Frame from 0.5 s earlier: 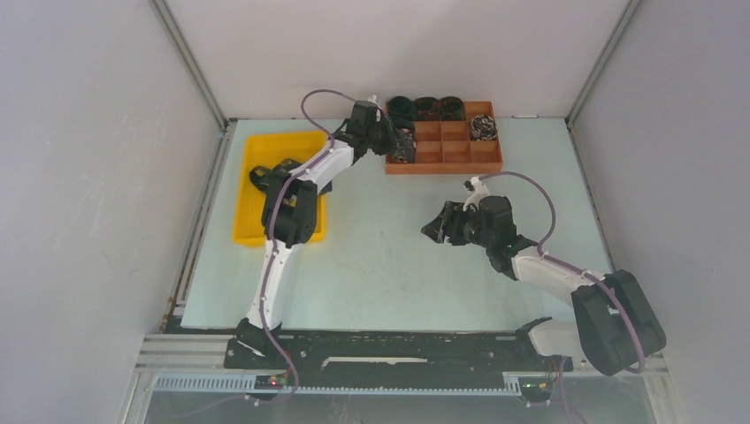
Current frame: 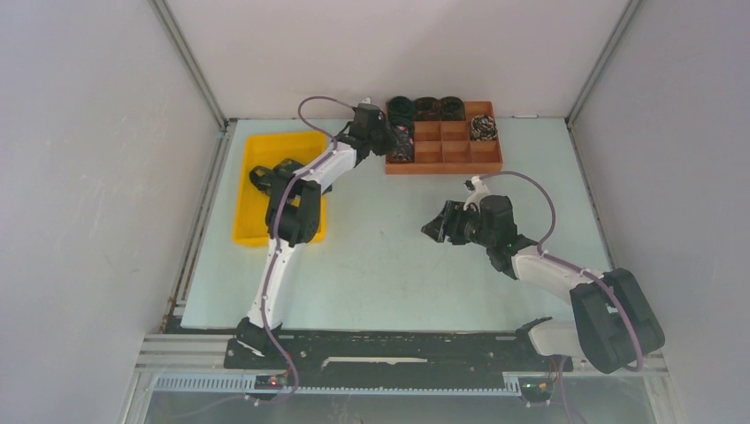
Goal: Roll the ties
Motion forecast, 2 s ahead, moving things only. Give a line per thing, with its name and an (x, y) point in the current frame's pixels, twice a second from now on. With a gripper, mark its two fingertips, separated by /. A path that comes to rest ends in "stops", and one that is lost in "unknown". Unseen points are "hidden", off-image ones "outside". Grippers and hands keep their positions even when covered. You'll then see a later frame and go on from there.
robot's left gripper: (398, 145)/(402, 142) (393, 151)/(410, 140) (382, 138)/(406, 125) (340, 124)/(371, 113) (271, 192)/(307, 184)
robot's right gripper: (423, 228)/(439, 228) (423, 228)/(439, 229) (423, 228)/(438, 229) (418, 219)/(437, 211) (430, 215)/(459, 204)

